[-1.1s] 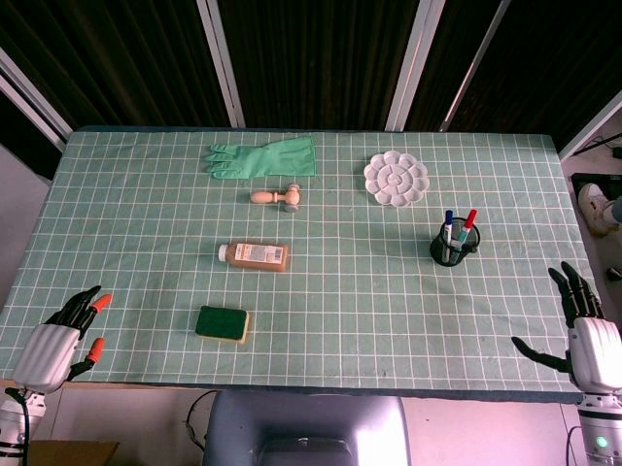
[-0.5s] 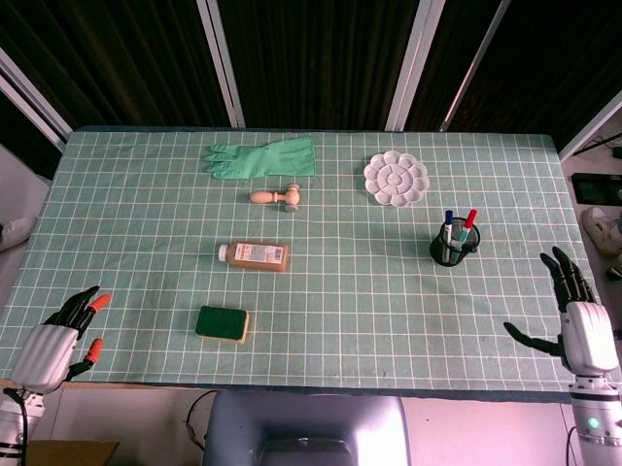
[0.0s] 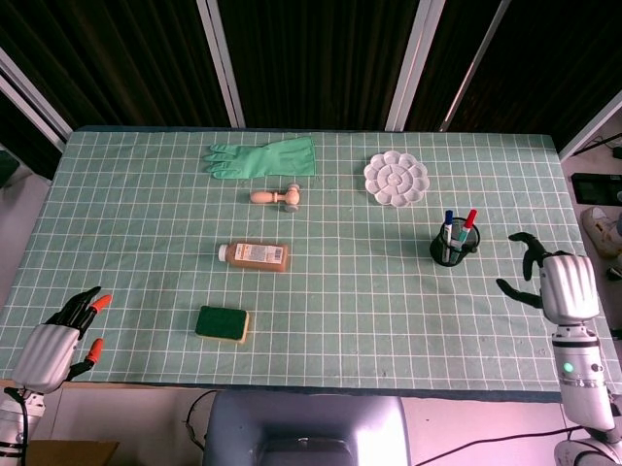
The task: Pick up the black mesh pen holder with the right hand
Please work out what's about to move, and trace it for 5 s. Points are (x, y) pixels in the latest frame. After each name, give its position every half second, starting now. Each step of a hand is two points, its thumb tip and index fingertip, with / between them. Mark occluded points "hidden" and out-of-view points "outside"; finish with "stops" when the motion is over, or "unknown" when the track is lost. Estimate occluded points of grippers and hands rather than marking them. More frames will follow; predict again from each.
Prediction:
black-capped white marker: (457, 247) (457, 247) (457, 247) (457, 247) (457, 247) (457, 247) (457, 246) (456, 245) (456, 245) (447, 246) (436, 244)
right robot hand: (497, 281)/(509, 237) (479, 260)/(483, 238) (470, 256)/(474, 240) (467, 256)/(470, 242) (465, 255)/(468, 243) (467, 253)/(471, 243) (470, 252)/(472, 243) (472, 250)/(474, 242) (473, 251)/(475, 243) (457, 253)/(460, 243) (435, 249)/(437, 239)

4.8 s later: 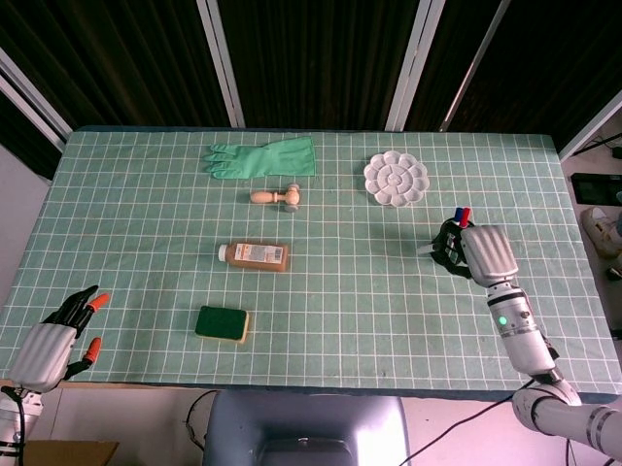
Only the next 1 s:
black-capped white marker: (436, 248) (436, 240) (411, 260)
right robot hand: (434, 252)/(439, 242) (436, 245)/(434, 234) (429, 247)/(427, 210)

